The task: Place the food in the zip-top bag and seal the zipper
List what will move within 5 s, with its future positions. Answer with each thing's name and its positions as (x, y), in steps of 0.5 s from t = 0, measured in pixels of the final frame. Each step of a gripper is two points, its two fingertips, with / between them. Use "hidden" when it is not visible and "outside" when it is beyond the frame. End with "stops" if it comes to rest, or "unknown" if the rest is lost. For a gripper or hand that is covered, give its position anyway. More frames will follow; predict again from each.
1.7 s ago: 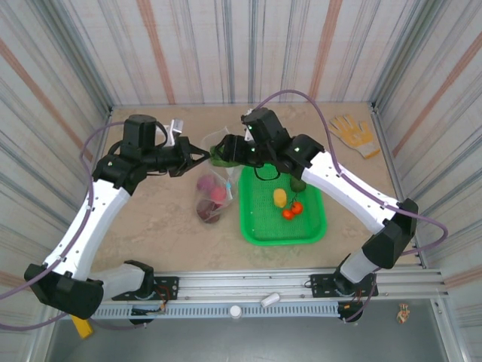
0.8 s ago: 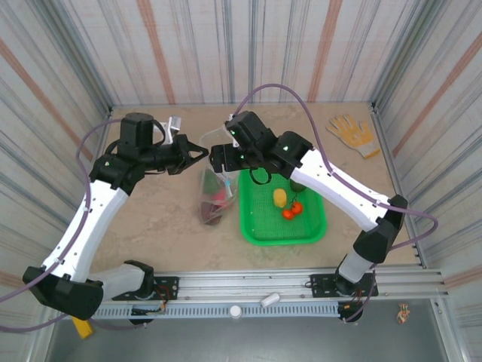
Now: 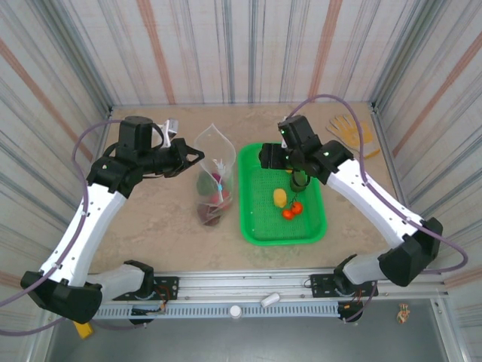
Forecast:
yellow potato: (279, 198) (279, 198) (279, 198) (280, 195) (267, 183) (233, 160) (215, 163) (217, 211) (220, 213) stops
robot's left gripper: (202, 156)/(203, 156) (202, 156)/(203, 156) (202, 156)/(203, 156) (202, 157)/(203, 156) (203, 157)/(203, 157) (205, 158)/(205, 158) (205, 157)/(205, 157) (204, 156)/(204, 156) (205, 160)/(205, 160) (203, 160)/(204, 160) (209, 167)/(209, 167)
robot's right gripper: (260, 156)/(285, 157) (264, 185)/(287, 183) (269, 196)/(290, 194) (273, 195)/(284, 194) (270, 170)/(283, 171) (237, 128)/(249, 128) (209, 155)/(223, 153) (208, 179)/(226, 175) (223, 160)/(240, 157) (274, 164)/(292, 165) (282, 172)/(300, 170)

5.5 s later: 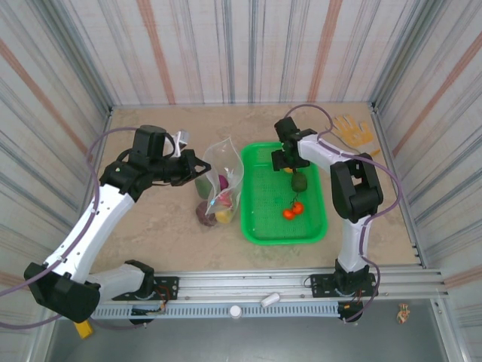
clear zip-top bag: (221, 183) (221, 183) (220, 182) (218, 182) (217, 182) (215, 183) (212, 182) stops
yellow potato: (224, 215) (224, 215) (223, 215) (223, 214) (222, 214) (223, 213) (221, 213) (217, 213) (217, 214) (216, 214) (210, 215)
small orange: (288, 167) (285, 167) (275, 158) (248, 147) (226, 161) hidden (217, 192) (216, 196) (221, 199) (221, 200) (217, 201)
purple onion: (220, 183) (220, 183) (219, 183) (217, 182) (216, 182) (215, 182) (211, 182) stops
dark maroon fruit: (206, 213) (206, 213) (206, 213) (206, 213) (206, 213) (206, 213) (204, 214) (201, 214) (202, 213) (200, 212) (195, 211)
robot's left gripper: (209, 168)/(209, 168) (209, 168)/(210, 168) (209, 168)/(209, 168) (207, 162)/(207, 161) (204, 161)/(204, 161) (201, 161)/(201, 160) (199, 160)/(199, 160) (183, 156)/(183, 156) (195, 157)/(195, 157) (200, 156)/(200, 156) (201, 156)/(201, 156)
robot's right gripper: (278, 166)/(298, 163) (278, 164)/(290, 162) (277, 152)/(290, 150) (245, 141)/(259, 135) (217, 161)/(229, 154) (213, 165)/(233, 154) (216, 164)/(238, 151) (224, 149)/(245, 140) (285, 179)/(307, 178) stops

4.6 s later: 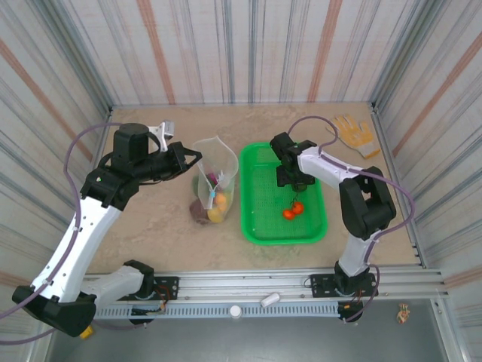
clear zip-top bag: (214, 179) (211, 181) (210, 181) (210, 181) (209, 182) (207, 181) (205, 181) (199, 181) (196, 182) (199, 179) (201, 176)
oblong green vegetable: (201, 186) (198, 187) (197, 187) (197, 187) (196, 188) (195, 188) (193, 189) (189, 189) (185, 189) (187, 190) (189, 192)
yellow potato: (215, 214) (209, 215) (208, 216) (208, 216) (208, 216) (208, 216) (208, 216) (205, 215) (200, 216) (208, 212) (218, 206)
small orange: (221, 200) (216, 202) (214, 203) (214, 203) (213, 202) hidden hidden hidden hidden hidden (207, 185)
dark green avocado: (299, 182) (296, 180) (286, 154) (260, 142) (213, 156) (211, 178) (213, 199) (209, 198) stops
purple onion: (211, 181) (208, 182) (207, 183) (207, 183) (206, 183) (204, 183) (202, 183) (197, 182) (194, 183) (196, 182) (198, 180)
dark maroon fruit: (200, 212) (194, 211) (193, 212) (193, 212) (192, 212) (192, 212) (192, 213) (188, 213) (183, 213) (191, 213) (203, 213)
robot's left gripper: (200, 156)/(200, 156) (201, 156)/(201, 156) (201, 156)/(201, 156) (200, 158)/(200, 158) (198, 158)/(198, 158) (194, 157)/(194, 157) (193, 158)/(193, 158) (185, 158)/(185, 158) (185, 158)/(185, 158) (180, 159)/(180, 159) (181, 161)/(181, 161)
robot's right gripper: (286, 182)/(306, 180) (288, 180)/(303, 178) (285, 163)/(299, 163) (242, 141)/(256, 140) (206, 157)/(218, 156) (195, 169)/(211, 168) (194, 172)/(214, 171) (210, 160)/(229, 158) (212, 174)/(223, 172) (219, 155)/(219, 155) (222, 163)/(233, 162)

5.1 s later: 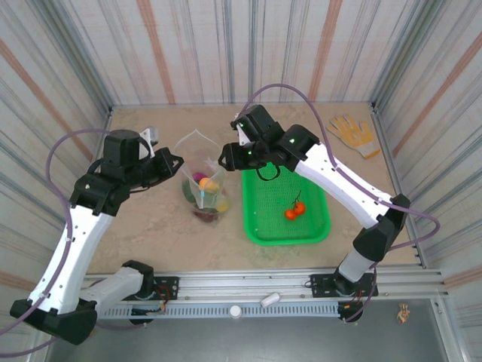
pair of vine tomatoes: (295, 211) (295, 211) (295, 211) (299, 211) (281, 196) (248, 172) (215, 149) (206, 163) (204, 167) (206, 166) (210, 172)
robot's right gripper: (221, 162)/(237, 161) (269, 178)/(286, 179) (289, 188)/(304, 190) (293, 194)/(298, 195) (298, 186)/(298, 186) (268, 139)/(268, 139) (211, 130)/(211, 130) (193, 152)/(194, 152) (183, 157)/(197, 153) (186, 152)/(203, 147) (208, 152)/(211, 151)

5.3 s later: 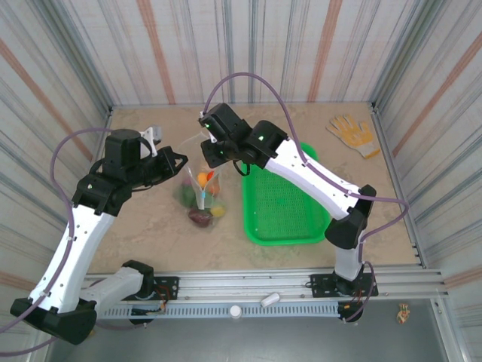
clear zip-top bag: (201, 179) (201, 179) (205, 182) (210, 185) (210, 183) (207, 178) (217, 188) (218, 192) (219, 193) (219, 196) (222, 201)
oblong green vegetable: (188, 195) (188, 195) (189, 195) (192, 194) (193, 193) (191, 192) (203, 195) (205, 198) (206, 199) (207, 202) (208, 203)
yellow potato: (218, 210) (218, 210) (219, 211) (221, 211) (217, 210) (197, 210) (203, 217) (205, 221) (208, 222) (209, 224) (209, 226)
small orange: (203, 179) (203, 179) (207, 179) (210, 179) (211, 178) (217, 180) (224, 183) (228, 186) (229, 187) stops
dark green avocado: (206, 199) (206, 199) (208, 200) (210, 201) hidden (200, 182) (211, 189) (214, 193) (215, 194) stops
pair of vine tomatoes: (212, 182) (213, 183) (216, 183) (221, 185) (223, 184) hidden (230, 198) hidden hidden hidden (231, 201)
round pinkish-red fruit: hidden hidden hidden hidden hidden (211, 205) (218, 213) (220, 215) (222, 216) stops
dark maroon fruit: (200, 216) (200, 216) (201, 216) (202, 216) (199, 213) (184, 208) (195, 212) (198, 215) (200, 216) stops
robot's left gripper: (186, 159)/(186, 159) (187, 160)/(187, 160) (199, 163)/(199, 163) (215, 168)/(216, 168) (219, 162)/(221, 161) (185, 130)/(199, 131) (184, 150)/(197, 154) (206, 172)/(211, 178) (209, 175)/(209, 176) (203, 182)/(203, 182) (204, 186)/(204, 187)
robot's right gripper: (205, 153)/(216, 148) (230, 151)/(243, 145) (242, 178)/(256, 171) (231, 202)/(231, 185) (216, 189)/(216, 189) (209, 150)/(209, 150) (213, 166)/(213, 166) (217, 176)/(217, 176) (217, 176)/(217, 175) (225, 183)/(226, 173) (210, 184)/(208, 174)

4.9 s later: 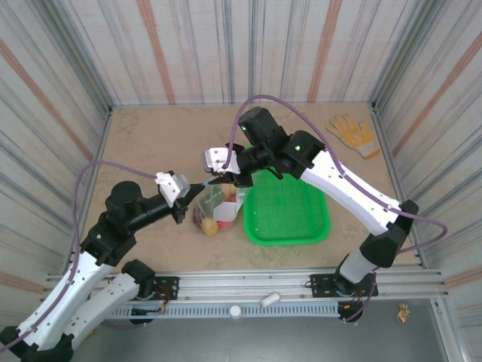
clear zip-top bag: (222, 201) (224, 201) (224, 201) (221, 198) (212, 195) (201, 193) (199, 197) (204, 200) (209, 177) stops
oblong green vegetable: (208, 203) (208, 204) (208, 204) (207, 201) (195, 200) (180, 199) (179, 206) (186, 210) (194, 185) (204, 179) (211, 178)
yellow potato: (209, 226) (209, 226) (210, 228) (209, 225) (195, 223) (178, 222) (176, 229) (182, 230) (184, 195) (188, 180) (192, 173)
small orange: (229, 190) (229, 190) (230, 191) (228, 186) (220, 187) (209, 190) (211, 198) (220, 207) hidden hidden hidden
dark green avocado: (217, 196) (217, 196) (218, 197) (216, 195) (206, 195) (194, 196) (196, 202) (205, 205) (205, 178) (207, 165) (209, 159)
pair of vine tomatoes: (231, 201) (231, 201) (232, 202) (230, 199) (220, 200) (208, 203) (210, 213) (219, 220) (220, 191) (224, 184) (227, 185)
round pinkish-red fruit: (222, 219) (222, 219) (222, 220) (222, 218) (210, 219) (194, 220) (193, 228) (200, 231) (200, 202) (202, 192) (204, 190)
dark maroon fruit: (201, 217) (201, 217) (201, 217) (200, 216) (188, 215) (172, 215) (172, 220) (180, 224) (184, 207) (185, 201) (185, 199)
robot's left gripper: (204, 186)/(204, 187) (204, 186)/(204, 186) (202, 184)/(202, 185) (200, 180)/(200, 181) (192, 171)/(192, 172) (175, 166)/(175, 167) (167, 167)/(168, 168) (171, 172)/(171, 172) (181, 141)/(181, 141) (167, 138)/(191, 135) (149, 137)/(177, 140)
robot's right gripper: (211, 183)/(209, 173) (209, 184)/(208, 180) (209, 182)/(208, 181) (213, 178)/(213, 176) (220, 168)/(220, 167) (238, 162)/(238, 161) (254, 163)/(255, 161) (255, 171)/(255, 169) (250, 141)/(259, 129) (323, 136)/(343, 136) (336, 160)/(364, 163)

